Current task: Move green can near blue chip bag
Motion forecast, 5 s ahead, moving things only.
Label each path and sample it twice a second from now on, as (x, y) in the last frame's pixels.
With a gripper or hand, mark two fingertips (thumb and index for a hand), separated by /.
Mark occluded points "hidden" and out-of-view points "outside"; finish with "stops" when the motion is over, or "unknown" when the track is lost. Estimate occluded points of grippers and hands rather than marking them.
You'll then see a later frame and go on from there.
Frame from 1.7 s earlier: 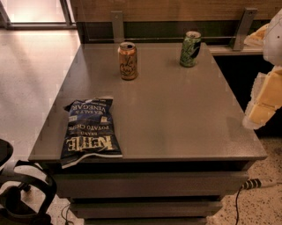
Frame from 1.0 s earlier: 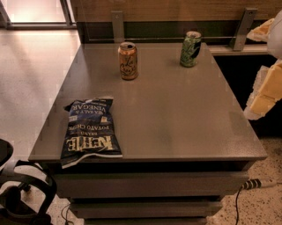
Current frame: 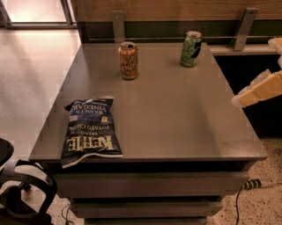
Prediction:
robot gripper: (235, 102)/(270, 42) (228, 81)/(271, 37) (224, 73)/(269, 36) (216, 71)/(260, 36) (199, 66)/(238, 36) (184, 63)/(220, 39) (180, 63)/(215, 40) (180, 60)/(213, 38) (181, 53)/(214, 31) (181, 47)/(208, 29) (179, 43)/(190, 33)

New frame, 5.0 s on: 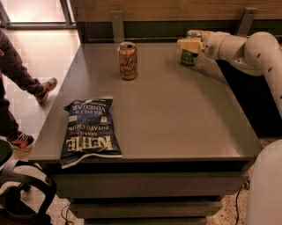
green can: (191, 48) (190, 48) (188, 48) (193, 43) (197, 42) (199, 44) (195, 52) (185, 65) (172, 82) (166, 94) (160, 105)
robot gripper: (179, 43)/(190, 33) (180, 42)/(189, 33) (179, 43)/(187, 33) (183, 38)/(191, 27) (185, 37)/(194, 26) (187, 39)/(196, 26) (183, 47)/(192, 33) (173, 59)/(182, 45) (159, 77)/(168, 61) (153, 91)/(160, 73) (146, 106)/(152, 85)
human hand on the right: outside (48, 5)/(56, 6) (51, 14)/(56, 14) outside outside outside outside outside outside outside outside

